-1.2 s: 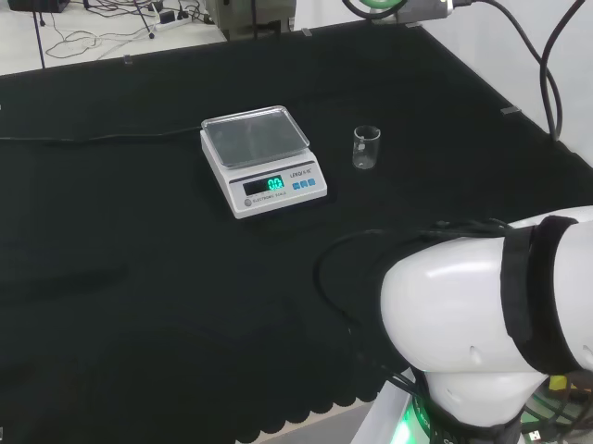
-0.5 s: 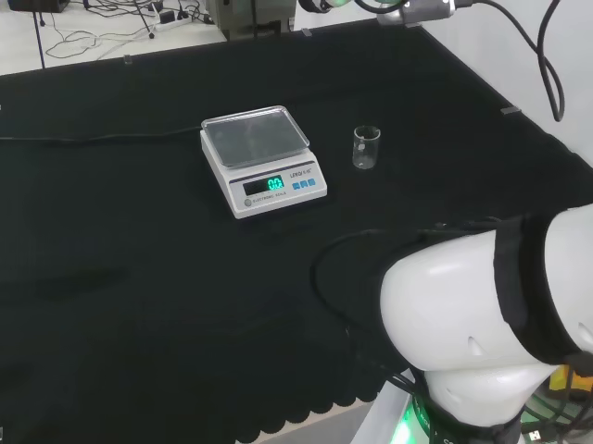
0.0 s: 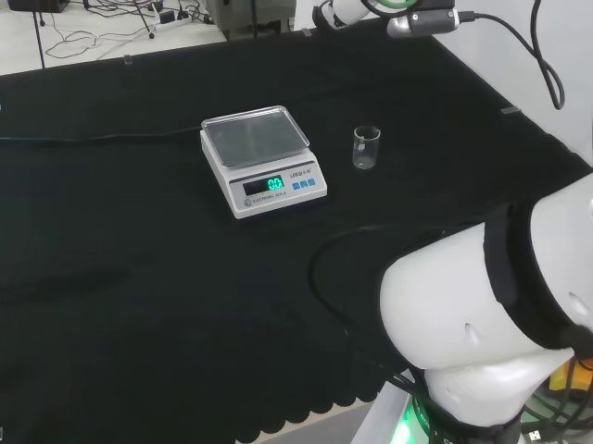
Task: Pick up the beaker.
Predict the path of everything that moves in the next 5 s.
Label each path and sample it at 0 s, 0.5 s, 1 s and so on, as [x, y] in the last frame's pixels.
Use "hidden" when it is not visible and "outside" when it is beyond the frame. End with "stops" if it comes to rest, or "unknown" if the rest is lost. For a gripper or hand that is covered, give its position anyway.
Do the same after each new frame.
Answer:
robot's hand: [329, 3] [337, 27] [338, 43] [335, 47] [343, 73] [355, 92] [357, 108] [353, 115] [356, 125] [352, 135] [362, 146]

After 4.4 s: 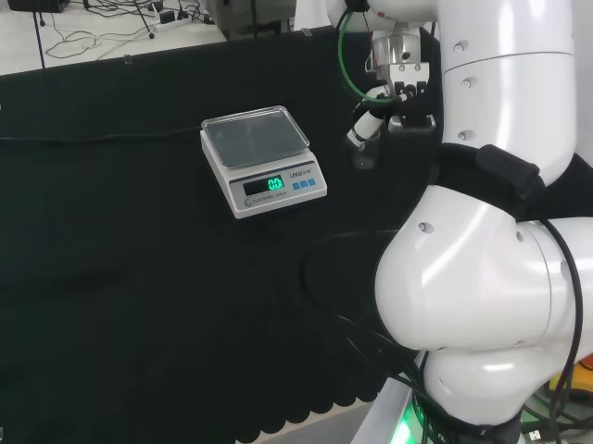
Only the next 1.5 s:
clear glass beaker: [366, 147] [365, 140] [364, 132] [362, 125]
robot's hand: [352, 132] [358, 143] [362, 147] [359, 123]

